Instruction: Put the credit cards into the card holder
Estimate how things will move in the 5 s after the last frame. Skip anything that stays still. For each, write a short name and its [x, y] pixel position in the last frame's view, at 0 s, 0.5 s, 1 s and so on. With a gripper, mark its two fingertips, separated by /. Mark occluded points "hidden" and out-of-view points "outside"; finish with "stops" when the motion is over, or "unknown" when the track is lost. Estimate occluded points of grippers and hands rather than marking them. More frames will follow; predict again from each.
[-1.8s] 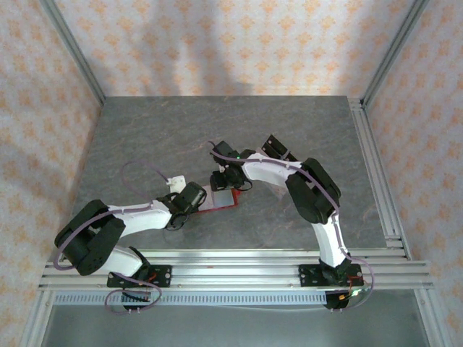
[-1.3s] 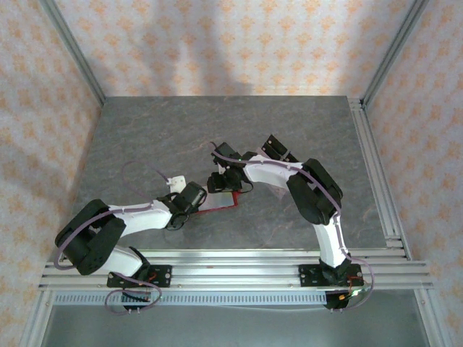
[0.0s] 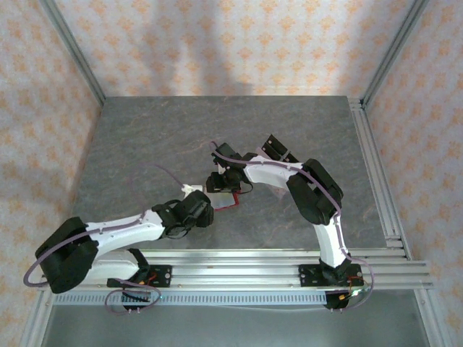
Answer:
robot's left gripper: [195, 211]/[209, 212] [198, 210]/[212, 211] [197, 201]/[211, 201] [194, 201]/[209, 200] [191, 202]/[206, 200] [177, 202]/[193, 199] [173, 191]/[190, 188] [176, 190]/[193, 187] stops
robot's right gripper: [210, 191]/[220, 191] [210, 191]/[220, 191] [210, 191]/[219, 191] [208, 186]/[219, 186] [214, 182]/[224, 184] [216, 184]/[226, 187] [250, 172]/[261, 171] [270, 178]/[278, 176] [273, 184]/[280, 181] [275, 183]/[282, 181] [276, 183]/[283, 181]

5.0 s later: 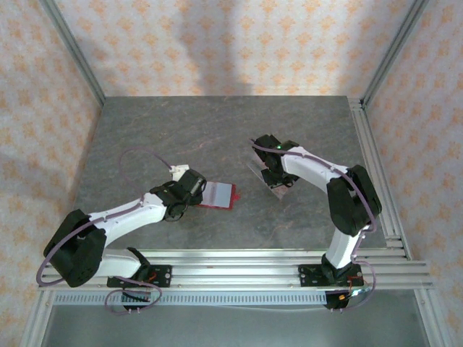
pale pink credit card: [273, 181] [272, 181] [271, 181] [270, 181] [269, 180] [268, 179] [268, 176] [255, 175] [249, 176] [244, 180] [234, 182]
robot's left gripper: [178, 192]/[195, 190] [177, 191]/[195, 189] [177, 191]/[194, 189] [177, 191]/[194, 189] [177, 191]/[195, 189] [177, 191]/[195, 189] [177, 191]/[195, 189] [167, 192]/[184, 190] [171, 195]/[188, 194] [178, 200]/[195, 199] [185, 193]/[203, 192]
robot's right gripper: [276, 183]/[283, 181] [278, 184]/[281, 182] [276, 183]/[278, 183] [274, 185]/[277, 184] [275, 184]/[275, 184] [273, 183]/[273, 183] [267, 171]/[267, 171] [256, 173]/[256, 173] [253, 176]/[253, 176] [248, 179]/[248, 179] [237, 184]/[237, 184]

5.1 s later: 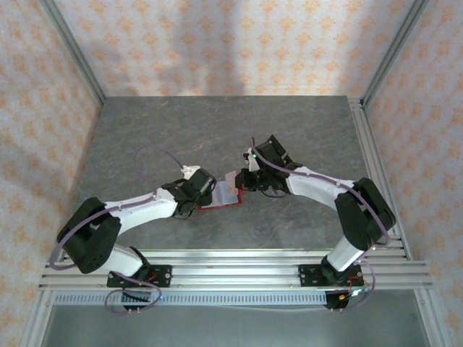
pale pink credit card: [231, 183] [228, 184] [224, 185] [221, 187] [219, 188] [218, 188] [216, 188] [214, 189] [212, 191] [211, 192] [208, 193]
robot's left gripper: [188, 193]/[205, 192] [188, 198]/[204, 198] [184, 197]/[201, 196] [184, 198]/[200, 197] [183, 198]/[199, 197] [181, 199]/[197, 198] [181, 199]/[197, 198] [181, 199]/[197, 198] [181, 199]/[197, 198] [178, 200]/[194, 198] [163, 199]/[179, 196]
robot's right gripper: [236, 184]/[236, 184] [230, 187]/[230, 187] [227, 188]/[227, 188] [225, 189]/[225, 189] [223, 189]/[223, 189] [222, 189]/[222, 189] [220, 188]/[220, 188] [219, 190]/[219, 190] [219, 194]/[219, 194] stops

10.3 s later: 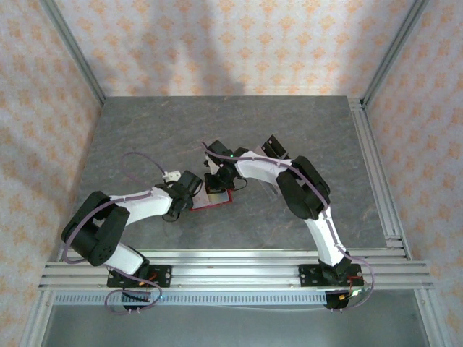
robot's left gripper: [169, 201]/[184, 198] [169, 201]/[184, 198] [169, 201]/[184, 198] [169, 200]/[184, 198] [169, 200]/[184, 198] [169, 200]/[184, 198] [173, 199]/[189, 196] [177, 200]/[192, 197] [184, 206]/[199, 205] [188, 206]/[203, 205] [188, 203]/[203, 201]
robot's right gripper: [209, 194]/[209, 194] [207, 193]/[207, 193] [209, 192]/[211, 192] [215, 186]/[226, 185] [214, 193]/[225, 192] [209, 194]/[219, 193] [205, 194]/[215, 195] [202, 193]/[212, 194] [200, 193]/[210, 194] stops

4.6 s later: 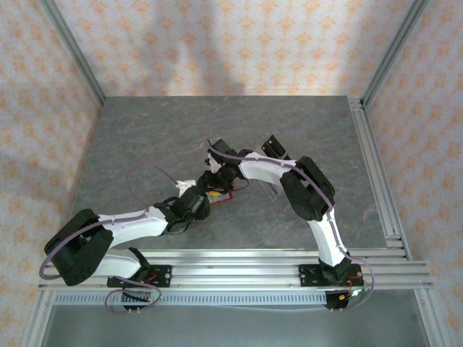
robot's left gripper: [190, 205]/[205, 204] [187, 203]/[202, 201] [183, 203]/[198, 200] [181, 205]/[196, 202] [185, 207]/[200, 204] [188, 204]/[203, 201] [184, 201]/[199, 196] [176, 199]/[192, 194] [168, 199]/[184, 193] stops
robot's right gripper: [200, 193]/[209, 194] [199, 190]/[208, 191] [199, 187]/[208, 189] [197, 185]/[207, 187] [196, 185]/[205, 187] [196, 185]/[205, 187] [194, 174]/[203, 177] [212, 174]/[222, 175] [217, 182]/[227, 182] [214, 181]/[225, 180] [213, 182]/[223, 181]

